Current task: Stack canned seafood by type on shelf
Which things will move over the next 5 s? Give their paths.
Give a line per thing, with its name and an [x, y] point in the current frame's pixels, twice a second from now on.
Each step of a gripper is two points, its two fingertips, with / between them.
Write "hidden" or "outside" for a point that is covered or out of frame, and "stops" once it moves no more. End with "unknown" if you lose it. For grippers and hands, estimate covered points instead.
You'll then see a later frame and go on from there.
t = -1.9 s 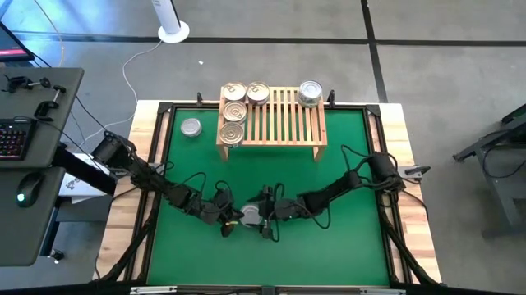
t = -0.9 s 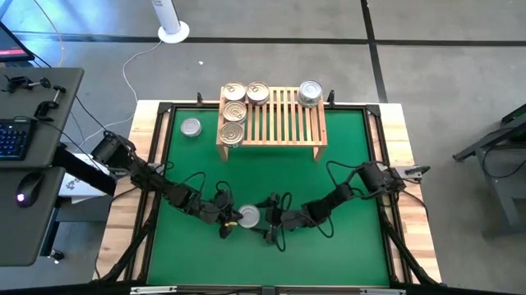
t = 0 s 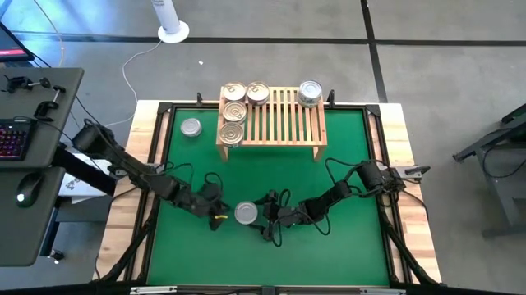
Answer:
silver seafood can: [246, 213] [248, 215] [250, 216] [254, 215] [260, 216] [262, 219] [260, 219] [258, 218] [256, 219] [254, 221] [253, 224]
robot's left gripper: [232, 210]/[232, 210] [240, 211]/[240, 211] [245, 209]/[245, 209] [243, 209]/[243, 209] [242, 209]/[242, 209] [250, 215]/[250, 215] stops
robot's right gripper: [247, 225]/[251, 205] [247, 224]/[251, 205] [247, 224]/[252, 204] [253, 227]/[259, 208] [260, 226]/[268, 206] [267, 230]/[271, 212] [264, 230]/[268, 211] [260, 230]/[264, 209] [257, 232]/[260, 210] [252, 232]/[255, 211] [253, 236]/[254, 215]

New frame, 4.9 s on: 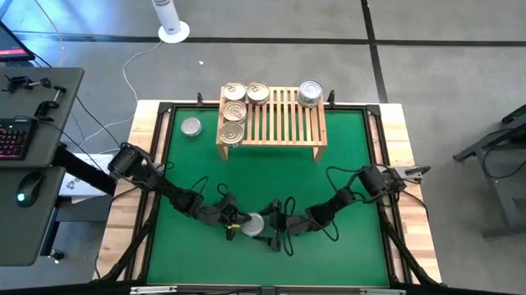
silver seafood can: [252, 224] [255, 225] [254, 225] [249, 226] [245, 226] [244, 225] [245, 224] [244, 223] [242, 219] [245, 218] [249, 218]
robot's left gripper: [251, 218]/[251, 218] [250, 218]/[250, 218] [250, 218]/[250, 218] [251, 218]/[251, 218] [252, 219]/[252, 219] [235, 212]/[235, 212] [233, 231]/[233, 231] [238, 230]/[238, 230] [244, 229]/[244, 229] [230, 229]/[230, 229] [221, 221]/[221, 221]
robot's right gripper: [251, 236]/[253, 214] [257, 237]/[258, 216] [256, 235]/[258, 213] [251, 237]/[252, 216] [247, 238]/[248, 217] [248, 235]/[249, 220] [248, 236]/[248, 220] [244, 238]/[245, 216] [242, 235]/[242, 214] [243, 238]/[243, 216] [244, 237]/[245, 217]

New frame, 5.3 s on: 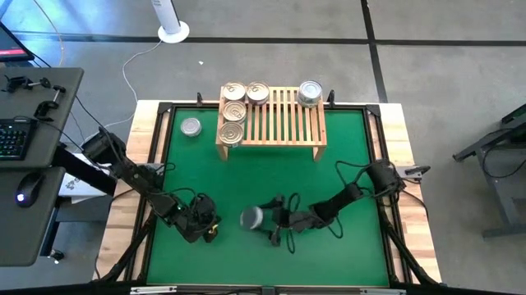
robot's left gripper: [221, 220]/[221, 220] [233, 220]/[233, 220] [241, 219]/[241, 219] [243, 217]/[243, 217] [243, 216]/[243, 216] [243, 217]/[243, 217] [240, 217]/[240, 217] [247, 217]/[247, 217] [247, 220]/[247, 220] [240, 219]/[240, 219] [242, 221]/[242, 221]
robot's right gripper: [251, 229]/[254, 209] [262, 228]/[264, 209] [257, 227]/[259, 205] [253, 228]/[254, 206] [250, 227]/[252, 206] [249, 226]/[252, 207] [254, 234]/[255, 214] stops

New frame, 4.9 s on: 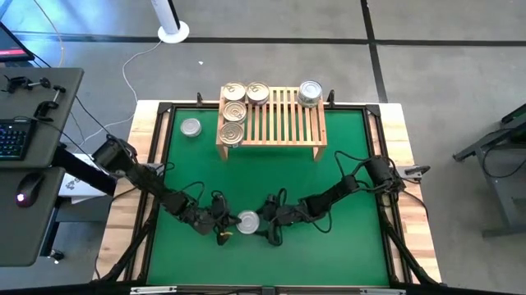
robot's right gripper: [252, 232]/[253, 214] [253, 233]/[253, 212] [255, 229]/[257, 207] [250, 231]/[250, 209] [249, 231]/[249, 209] [252, 235]/[248, 214] [255, 234]/[251, 213] [257, 225]/[257, 202] [255, 234]/[255, 213] [245, 236]/[246, 214] [243, 234]/[244, 214]

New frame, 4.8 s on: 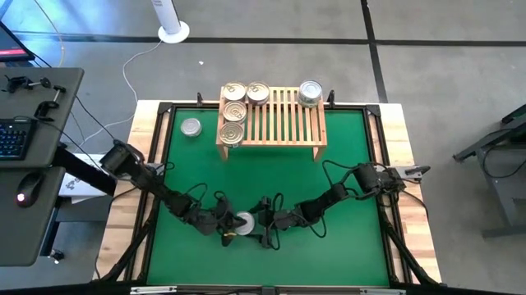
silver seafood can: [243, 223] [242, 222] [250, 223] [256, 224] [259, 225] [262, 228] [268, 234] [266, 232] [265, 231] stops
robot's left gripper: [244, 221]/[244, 221] [245, 224]/[245, 224] [229, 211]/[229, 211] [242, 229]/[242, 229] [250, 224]/[250, 224] [261, 223]/[261, 223] [263, 229]/[263, 229] [257, 238]/[257, 238] [256, 235]/[256, 235] stops
robot's right gripper: [243, 235]/[244, 214] [243, 234]/[244, 214] [250, 236]/[251, 215] [259, 236]/[260, 215] [266, 235]/[267, 213] [269, 233]/[268, 211] [281, 241]/[285, 220] [280, 257]/[282, 235] [275, 249]/[276, 227] [266, 244]/[268, 221] [260, 243]/[262, 220]

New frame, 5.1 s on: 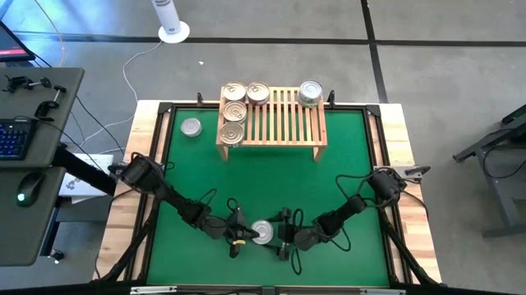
silver seafood can: [261, 232] [261, 232] [263, 230] [273, 223] [293, 170] [297, 130] [302, 129] [305, 126] [304, 125] [304, 124] [308, 127]
robot's left gripper: [259, 233]/[259, 233] [260, 233]/[260, 233] [259, 236]/[259, 236] [245, 220]/[245, 220] [248, 219]/[248, 219] [261, 215]/[261, 215] [268, 197]/[268, 197] [294, 139]/[294, 139] [305, 124]/[305, 124] [299, 123]/[299, 123] [310, 124]/[310, 124]
robot's right gripper: [259, 242]/[262, 219] [257, 240]/[260, 218] [258, 240]/[262, 219] [267, 237]/[274, 217] [286, 183]/[298, 163] [292, 138]/[305, 122] [297, 138]/[310, 123] [300, 136]/[313, 121] [298, 136]/[310, 120] [311, 140]/[323, 124] [311, 140]/[323, 123]

